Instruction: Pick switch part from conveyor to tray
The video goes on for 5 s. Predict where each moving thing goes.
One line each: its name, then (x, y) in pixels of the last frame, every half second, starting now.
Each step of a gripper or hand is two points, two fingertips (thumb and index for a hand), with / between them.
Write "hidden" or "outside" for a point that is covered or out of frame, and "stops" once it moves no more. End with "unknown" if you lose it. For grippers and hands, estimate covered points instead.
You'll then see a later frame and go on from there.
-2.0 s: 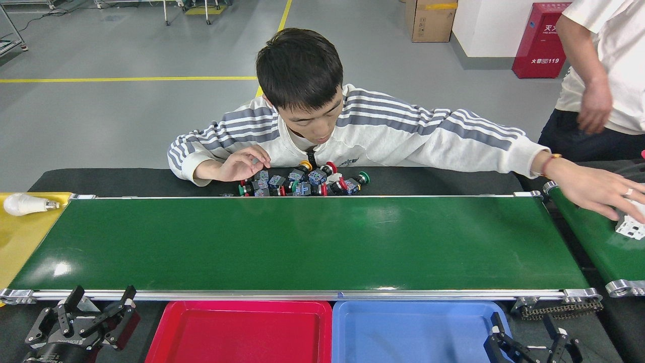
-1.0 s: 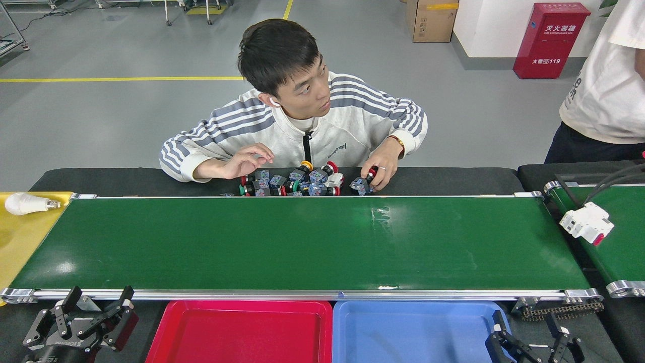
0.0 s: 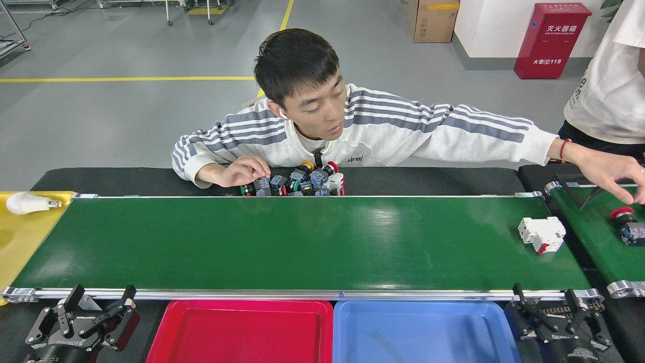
white circuit breaker: (542, 234) (524, 235) (510, 235) (499, 229) (487, 303) hidden hidden hidden hidden hidden hidden
white circuit breaker: (335, 184) (338, 184) (342, 184) (345, 181) (344, 180) (345, 181) (348, 181) stops
red push-button switch: (629, 226) (593, 233) (556, 239) (537, 235) (511, 235) (490, 237) (468, 235) (445, 234) (429, 230) (401, 237) (300, 343)
green push-button switch: hidden (636, 215) (620, 220) (600, 233) (554, 237) (520, 238) (498, 237) (475, 235) (455, 231) (436, 230) (416, 230)
red mushroom-button switch: (324, 173) (328, 175) (331, 177) hidden (637, 232) (628, 235) (595, 245) (556, 239) (532, 240) (510, 238) (489, 238)
red push-button switch: (326, 192) (329, 190) (331, 189) hidden hidden hidden (631, 247) (569, 255) (545, 256) (523, 254) (502, 254)
yellow mushroom-button switch: (301, 171) (306, 171) (312, 171) (317, 170) (318, 170) (318, 173) (319, 177) (322, 177) (574, 189) (634, 231) (615, 242)
green push-button switch: (302, 188) (307, 187) (312, 186) (318, 186) (318, 186) (320, 185) (322, 185) (322, 174) (597, 185) hidden (639, 257)
green push-button switch: (278, 185) (283, 183) (288, 182) (293, 182) (293, 182) (295, 182) (303, 179) (310, 166) (602, 191) hidden (642, 226)
green mushroom-button switch: (262, 183) (267, 178) (272, 177) (278, 177) (278, 177) (280, 177) (281, 177) (281, 176) (285, 176) stops
red push-button switch: (270, 192) (275, 191) (280, 189) (285, 189) stops
red mushroom-button switch: (252, 183) (257, 181) (262, 179) (268, 179) (268, 178) (270, 177) (271, 176) (272, 175) stops
green mushroom-button switch: (254, 189) (259, 187) (264, 186) (270, 186) (270, 186) (272, 185) (273, 185) (273, 184) (277, 183) stops
hand of seated person on the left: (262, 174)/(270, 173) (268, 163)/(277, 161) (271, 161)/(282, 159) (272, 169)/(283, 166) (270, 168)/(281, 165) (270, 166)/(282, 163) (274, 162)/(285, 158) (275, 162)/(286, 159) (264, 172)/(273, 171) (257, 172)/(265, 168) (273, 165)/(284, 162)
hand of seated person on the right: (630, 202)/(642, 200) (391, 170)/(396, 185) (397, 178)/(397, 193) (576, 194)/(578, 192) (565, 187)/(577, 189) (347, 162)/(359, 175) (306, 181)/(317, 189) (306, 169)/(315, 182) (580, 188)/(603, 192) (640, 208)/(643, 203) (390, 171)/(406, 178)
robot's left gripper: (84, 289)/(133, 290) (86, 289)/(134, 290) (103, 279)/(149, 282) stops
robot's right gripper: (569, 289)/(520, 283) (563, 245)/(518, 238) (540, 244)/(498, 238) (500, 235)/(496, 234) (488, 296)/(469, 302) (525, 301)/(482, 301) (514, 272)/(469, 265) (475, 246)/(434, 241) (435, 236)/(432, 236) (403, 246)/(402, 246) (334, 301)/(309, 340)

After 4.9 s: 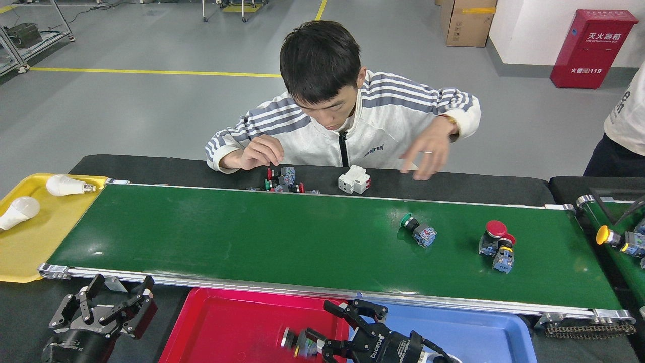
white circuit breaker: (354, 180) (333, 179) (325, 181) (355, 174) (482, 143) hidden (634, 246) (598, 241) (562, 248) (535, 246) (516, 248)
green push-button switch: (419, 230) (396, 229) (375, 227) (354, 225) (336, 224) (314, 222) (292, 221) (258, 222) (237, 222) (227, 218) (242, 254)
red mushroom-button switch: (492, 238) (468, 236) (446, 235) (422, 233) (400, 228) (374, 251) (308, 335) (300, 339) stops
red push-button switch: (505, 254) (481, 252) (458, 250) (435, 247) (415, 238) (381, 267) (289, 361) hidden hidden hidden hidden
yellow mushroom-button switch: (621, 240) (580, 256) (554, 262) (531, 261) (511, 261) (485, 259) (459, 255) (422, 249) (393, 245) (356, 238) (332, 235)
green push-button switch: (643, 256) (612, 260) (588, 273) (563, 272) (542, 272) (516, 270) (489, 266) (451, 259) (421, 255) (383, 243) (362, 236)
green push-button switch: (643, 226) (632, 227) (603, 239) (539, 226) (521, 226) (498, 225) (473, 222) (438, 215) (412, 214) (388, 213) (370, 213)
green mushroom-button switch: (287, 175) (286, 176) (289, 175) (325, 170) (472, 146) hidden hidden (619, 215) (611, 216) (607, 217) (610, 225)
red push-button switch: (288, 188) (287, 188) (292, 187) (337, 177) (482, 145) hidden hidden (640, 226) (634, 228) (628, 232) (627, 244)
red mushroom-button switch: (277, 174) (277, 176) (279, 175) (282, 174) (285, 169) (284, 169) (281, 171) (268, 178) (315, 186) (530, 177) (631, 201)
green mushroom-button switch: (279, 183) (277, 183) (279, 184) (281, 183) (284, 179) (284, 179) (281, 180) (269, 185) (315, 188) (522, 179) (630, 195)
hand of seated person on the left: (271, 162)/(281, 160) (283, 181)/(300, 173) (274, 175)/(283, 172) (275, 173)/(285, 167) (262, 162)/(270, 157) (251, 165)/(257, 157) (255, 159)/(262, 152) (236, 141)/(243, 133) (243, 143)/(251, 135) (270, 162)/(282, 154) (304, 174)/(317, 169)
hand of seated person on the right: (402, 170)/(418, 177) (315, 174)/(324, 184) (294, 182)/(309, 192) (331, 169)/(343, 185) (459, 138)/(487, 158) outside (470, 164)/(495, 185) (256, 169)/(261, 179) (295, 187)/(308, 192) (514, 178)/(530, 186) (597, 174)/(618, 182)
robot's left gripper: (104, 277)/(150, 279) (105, 276)/(151, 279) (98, 270)/(144, 274) (98, 269)/(144, 273) (99, 270)/(146, 273) (105, 269)/(151, 273) (208, 224)/(249, 235) (225, 232)/(262, 238) (220, 228)/(257, 231) (225, 221)/(230, 221) (256, 232)/(260, 233)
robot's right gripper: (335, 301)/(309, 340) (490, 305)/(449, 302) (489, 258)/(446, 257) (447, 245)/(407, 247) (407, 230)/(405, 230) (371, 249)/(368, 251) (332, 296)/(306, 335) (493, 307)/(450, 304) (446, 265)/(407, 272) (386, 246)/(351, 257) (357, 241)/(354, 242)

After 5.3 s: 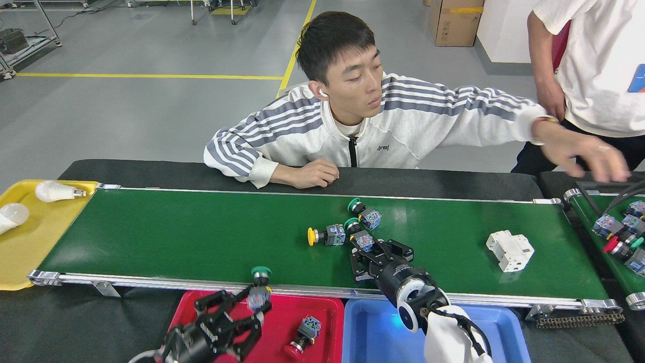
white circuit breaker: (510, 250) (492, 250) (464, 248) (439, 246) (416, 244) (396, 237) (397, 254) (405, 328) (411, 356) (407, 357) (405, 355)
green push-button switch: (260, 289) (268, 351) (265, 352) (263, 353) (263, 352) (264, 351) (266, 351) (272, 354) (274, 356) (274, 355) (269, 356)
yellow mushroom-button switch: (326, 236) (307, 236) (281, 237) (256, 237) (236, 236) (218, 236) (228, 244) (269, 294) (288, 312) (290, 309) (284, 310)
green push-button switch: (359, 235) (342, 284) hidden hidden hidden hidden hidden hidden hidden hidden hidden
green push-button switch: (364, 214) (347, 214) (322, 213) (299, 213) (279, 213) (258, 212) (242, 211) (223, 211) (204, 211) (186, 210) (157, 212)
green mushroom-button switch: (615, 231) (578, 247) (550, 246) (525, 244) (503, 244) (478, 242) (460, 243) (440, 243) (418, 243) (395, 242) (366, 236)
red push-button switch: (629, 254) (573, 273) (543, 271) (516, 268) (492, 268) (466, 266) (446, 267) (424, 267) (402, 267) (378, 265) (357, 260)
red mushroom-button switch: (631, 228) (617, 233) (583, 244) (549, 251) (526, 251) (501, 249) (482, 250) (461, 251) (438, 250) (415, 249) (386, 246)
green mushroom-button switch: (640, 215) (629, 219) (598, 233) (565, 243) (539, 244) (513, 243) (496, 244) (476, 245) (453, 244) (430, 243) (401, 240)
red mushroom-button switch: hidden hidden hidden (620, 218) (599, 222) (568, 230) (558, 238) (539, 240) (517, 240) (494, 239) (463, 236)
hand of seated person on the left: (324, 177)/(338, 175) (323, 169)/(336, 166) (326, 166)/(341, 168) (329, 163)/(345, 170) (329, 163)/(345, 170) (329, 163)/(344, 170) (338, 162)/(355, 169) (346, 161)/(364, 166) (348, 160)/(366, 165) (348, 160)/(366, 165) (340, 160)/(358, 165)
hand of seated person on the right: (577, 174)/(603, 180) (355, 163)/(361, 167) outside outside outside outside outside outside outside outside outside
robot's left gripper: (251, 287)/(270, 305) (211, 286)/(248, 307) (155, 279)/(200, 282) (192, 242)/(227, 256) (199, 237)/(231, 253) (206, 230)/(233, 241) (230, 238)/(234, 240) (246, 309)/(276, 338) (152, 274)/(197, 273) (151, 238)/(193, 235) (143, 217)/(183, 212)
robot's right gripper: (363, 240)/(362, 241) (367, 288)/(334, 316) (426, 284)/(389, 296) (497, 294)/(452, 290) (434, 254)/(394, 260) (408, 234)/(392, 237) (389, 234)/(389, 234) (443, 319)/(412, 348) (492, 297)/(448, 297) (406, 265)/(366, 274) (355, 257)/(354, 257)

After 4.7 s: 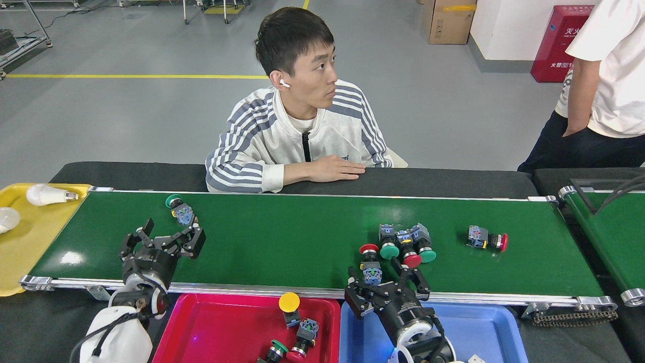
white circuit breaker: (476, 361) (469, 359) stops
green push-button switch: (274, 354) (267, 356) stops
red mushroom-button switch: (303, 340) (295, 341) (294, 341) stops
yellow mushroom-button switch: (290, 309) (282, 311) (282, 311) stops
green push-button switch: (180, 210) (149, 213) (129, 214) (110, 214) (87, 215) (56, 221) (27, 236) (18, 243) (18, 243) (22, 241) (27, 239)
green mushroom-button switch: (388, 241) (357, 235) (336, 236) (314, 236) (291, 238) (262, 239) (235, 241) (212, 241) (188, 233) (173, 237) (158, 240)
red push-button switch: (371, 264) (350, 264) (320, 307) (302, 342) (300, 359) stops
red mushroom-button switch: (408, 248) (377, 245) (356, 246) (334, 246) (311, 247) (281, 249) (253, 251) (227, 252) (203, 247) (211, 259) (240, 311)
green mushroom-button switch: (423, 242) (393, 240) (374, 239) (354, 239) (330, 240) (301, 241) (274, 242) (252, 243) (233, 239) (228, 230) (217, 228)
red mushroom-button switch: (487, 239) (454, 235) (431, 235) (409, 235) (387, 236) (358, 235) (331, 236) (309, 237) (289, 237) (268, 238) (251, 238)
hand of seated person on the left: (348, 160)/(366, 165) (337, 160)/(356, 165) (336, 160)/(354, 165) (336, 160)/(355, 165) (337, 160)/(355, 165) (328, 159)/(346, 165) (324, 159)/(342, 164) (324, 159)/(342, 164) (324, 159)/(342, 164) (326, 159)/(344, 164) (329, 159)/(347, 165)
robot's left gripper: (155, 217)/(196, 215) (133, 219)/(173, 213) (131, 220)/(171, 214) (180, 257)/(221, 266) (183, 300)/(226, 310) (228, 260)/(270, 274) (225, 256)/(265, 266) (198, 251)/(238, 255) (191, 239)/(207, 238) (209, 250)/(216, 251) (222, 308)/(258, 332)
robot's right gripper: (385, 261)/(351, 269) (349, 259)/(349, 259) (319, 303)/(286, 339) (445, 258)/(404, 268) (559, 274)/(511, 270) (567, 271)/(519, 267) (566, 271)/(518, 268) (566, 271)/(519, 270) (561, 271)/(514, 271) stops

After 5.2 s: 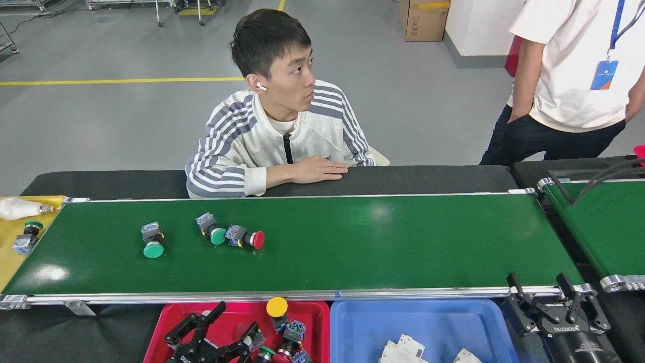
white circuit breaker: (467, 359) (466, 359) (459, 357) (441, 355) (444, 354) (457, 357) (458, 357) (455, 357) (449, 356) (431, 351) (416, 347)
white circuit breaker: (404, 353) (404, 353) (397, 351) (382, 349) (384, 349) (394, 351) (395, 351) (392, 351) (388, 350) (372, 347) (359, 345)
green push-button switch: (264, 359) (264, 359) (257, 360) (245, 361) (246, 361) (256, 360) (258, 361) (256, 361) (251, 361) (236, 362) hidden
red mushroom-button switch: (290, 341) (290, 341) (284, 342) (270, 344) (271, 344) (283, 342) (286, 343) (284, 343) (279, 345) (263, 348) (251, 352)
yellow mushroom-button switch: (278, 313) (278, 313) (270, 314) (254, 319) (257, 318) (270, 315) (273, 316) (270, 316) (265, 318) (247, 323) (233, 328)
green push-button switch: (28, 238) (28, 238) (20, 242) hidden hidden (9, 249) (8, 248) (5, 250) (1, 252) hidden hidden
green mushroom-button switch: (152, 240) (132, 240) (98, 246) (52, 261) (66, 270) (169, 311) (211, 353) (198, 357) (192, 358) (175, 362) hidden
red push-button switch: (299, 360) (299, 360) (292, 360) (279, 361) (281, 361) (291, 360) (292, 361) (291, 361) (287, 361) hidden hidden
red mushroom-button switch: (252, 334) (253, 326) (245, 328) (229, 334) (231, 334) (248, 329) (255, 329) (252, 329) (247, 331) (230, 338) (216, 344)
green mushroom-button switch: (211, 228) (190, 228) (157, 233) (111, 246) (96, 245) (106, 231) (85, 233) (60, 236) (33, 240) hidden hidden
red mushroom-button switch: (245, 238) (224, 238) (191, 242) (147, 253) (128, 255) (129, 247) (107, 249) (80, 252) (48, 259) (3, 282) hidden
hand of seated person on the left: (330, 159)/(349, 165) (329, 159)/(348, 165) (321, 160)/(339, 166) (300, 162)/(318, 166) (301, 162)/(319, 166) (317, 160)/(335, 165) (317, 160)/(335, 165) (314, 160)/(332, 165) (308, 161)/(326, 165) (284, 163)/(302, 167) (262, 167)/(281, 170)
robot's left gripper: (214, 305)/(251, 327) (110, 301)/(158, 299) (73, 249)/(118, 243) (42, 269)/(56, 265) (68, 265)/(74, 263) (154, 326)/(190, 345) (120, 324)/(166, 330) (78, 312)/(127, 309) (14, 263)/(64, 253) outside/(15, 282) outside
robot's right gripper: (560, 277)/(513, 277) (555, 283)/(509, 285) (554, 283)/(508, 285) (524, 277)/(480, 283) (523, 275)/(480, 281) (538, 276)/(493, 279) (541, 280)/(496, 283) (539, 283)/(494, 286) (537, 283)/(493, 287) (513, 269)/(471, 276) (489, 257)/(449, 267)

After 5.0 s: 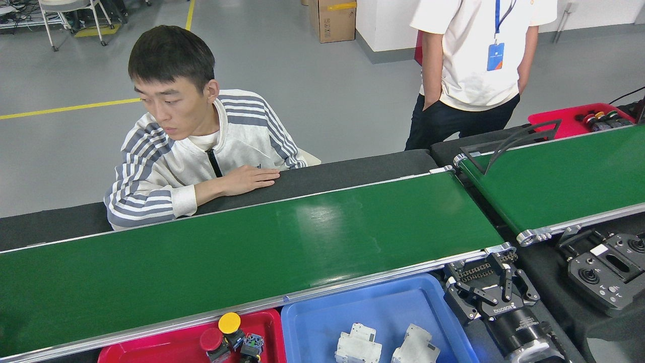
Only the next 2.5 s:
white circuit breaker: (415, 347) (436, 352) (445, 355) stops
white circuit breaker: (358, 345) (375, 347) (386, 350) stops
red mushroom-button switch: (250, 352) (266, 347) (276, 345) stops
yellow mushroom-button switch: (232, 329) (250, 322) (262, 319) stops
green mushroom-button switch: hidden (179, 362) (196, 361) (197, 362) hidden hidden
red mushroom-button switch: (215, 345) (234, 336) (245, 333) stops
green mushroom-button switch: hidden hidden (1, 248) (1, 252) hidden (267, 163)
red mushroom-button switch: hidden (46, 250) (177, 343) (174, 353) stops
hand of seated person on the left: (261, 167)/(279, 170) (286, 164)/(304, 168) (257, 167)/(273, 157) (5, 245)/(0, 240) outside (265, 161)/(271, 178)
robot's left gripper: outside (49, 262)/(67, 258) (145, 333)/(181, 348) (39, 336)/(95, 333) (34, 342)/(91, 335) (43, 339)/(99, 334)
robot's right gripper: (490, 257)/(449, 267) (504, 261)/(463, 269) (522, 268)/(479, 273) (523, 271)/(480, 276) stops

